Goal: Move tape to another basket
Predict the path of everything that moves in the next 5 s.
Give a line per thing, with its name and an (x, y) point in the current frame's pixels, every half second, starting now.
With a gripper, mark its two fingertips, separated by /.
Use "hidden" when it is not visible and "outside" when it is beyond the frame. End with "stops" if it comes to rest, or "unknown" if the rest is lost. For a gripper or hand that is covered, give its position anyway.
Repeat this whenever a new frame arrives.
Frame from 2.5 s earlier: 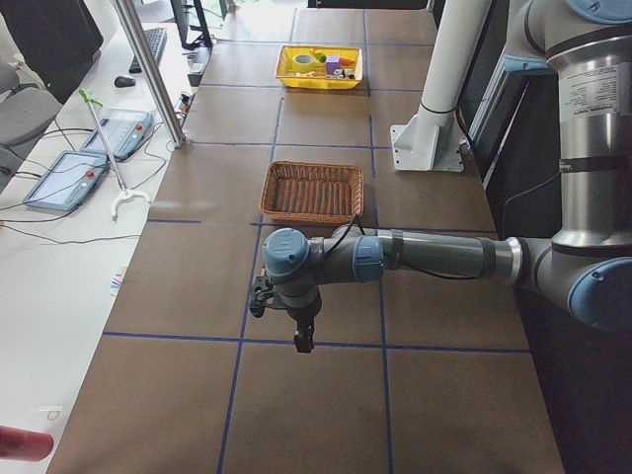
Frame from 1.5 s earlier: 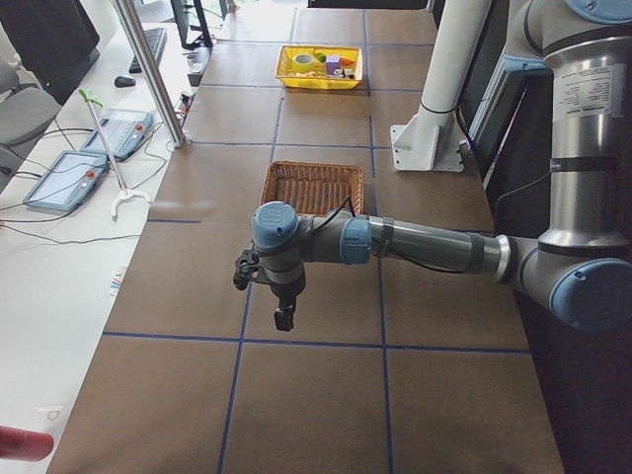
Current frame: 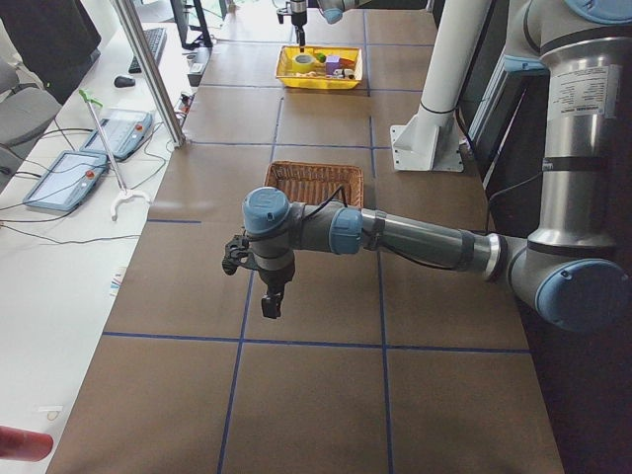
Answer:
yellow tape roll: (303, 63) (303, 63) (301, 64) (300, 64) (296, 55) (292, 46) (287, 45) (282, 44) (294, 49) (307, 43) (321, 29)
robot's left gripper: (277, 314)/(288, 281) (277, 314)/(288, 281) (277, 313)/(288, 281) (277, 313)/(288, 280) (276, 310)/(287, 278) (264, 295)/(277, 264) (246, 258)/(259, 229) (256, 206)/(258, 176) (287, 141)/(284, 110) (320, 84)/(318, 53) (337, 57)/(334, 24)
robot's right gripper: (305, 58)/(302, 49) (305, 65)/(302, 56) (304, 69)/(301, 61) (303, 69)/(302, 65) (298, 57)/(298, 56) (293, 46)/(293, 45) (287, 45)/(288, 44) (287, 51)/(288, 51) (297, 59)/(298, 60) (310, 56)/(310, 58) (324, 45)/(323, 48)

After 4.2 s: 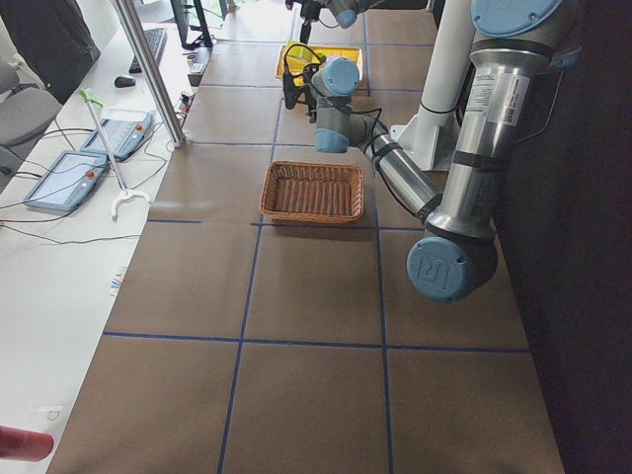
yellow tape roll: (299, 51) (313, 36) (328, 25) (342, 15) (351, 13) (355, 14) (359, 14) (363, 15) stops
robot's left gripper: (307, 114)/(304, 83) (328, 68)/(325, 36) (347, 46)/(344, 14) (363, 28)/outside (365, 24)/outside (364, 26)/outside (362, 22)/outside (362, 21)/outside (367, 22)/outside stops
robot's right gripper: (303, 60)/(303, 60) (317, 52)/(317, 53) (329, 39)/(328, 42) (346, 34)/(344, 39) (356, 30)/(354, 35) (361, 31)/(359, 36) (363, 35)/(362, 40) (365, 37)/(364, 42) stops

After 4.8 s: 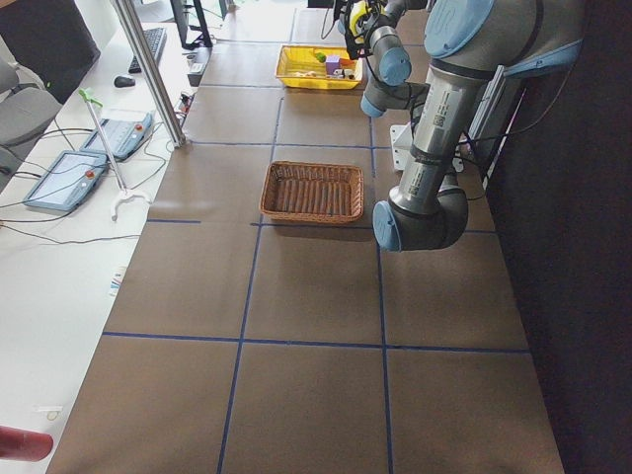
yellow tape roll: (364, 16) (364, 16) (364, 16) (365, 16) (366, 15) (367, 15) (368, 15) (363, 15) (354, 17) (344, 43) (333, 77)
robot's left gripper: (369, 20)/outside (369, 19)/outside (367, 10)/outside (367, 7)/(366, 0) (368, 5)/outside (368, 5)/outside (369, 4)/outside (368, 2)/outside (358, 6)/outside (341, 27)/(340, 20) (323, 67)/(323, 61)
robot's right gripper: (367, 38)/(366, 44) (367, 38)/(366, 44) (367, 38)/(366, 44) (368, 38)/(366, 44) (369, 32)/(365, 50) (370, 26)/(364, 52) (371, 27)/(365, 52) (368, 27)/(362, 51) (357, 28)/(352, 49) (323, 30)/(324, 42) (304, 43)/(307, 45)

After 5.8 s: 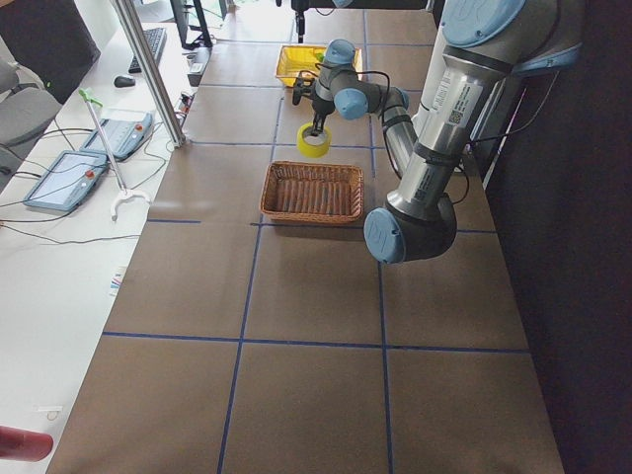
yellow tape roll: (313, 141) (310, 161) (307, 181) (305, 193) stops
robot's left gripper: (314, 136)/(314, 132) (308, 162)/(309, 159) (305, 177)/(306, 173) (305, 185)/(306, 176) (300, 182)/(307, 166) (270, 206)/(283, 189) (252, 275)/(267, 250) (288, 345)/(296, 311) (294, 351)/(301, 316) stops
robot's right gripper: (304, 49)/(302, 39) (304, 40)/(301, 30) (304, 39)/(301, 30) (305, 39)/(301, 29) (304, 37)/(301, 27) (307, 21)/(301, 12) (320, 7)/outside (326, 6)/outside stops

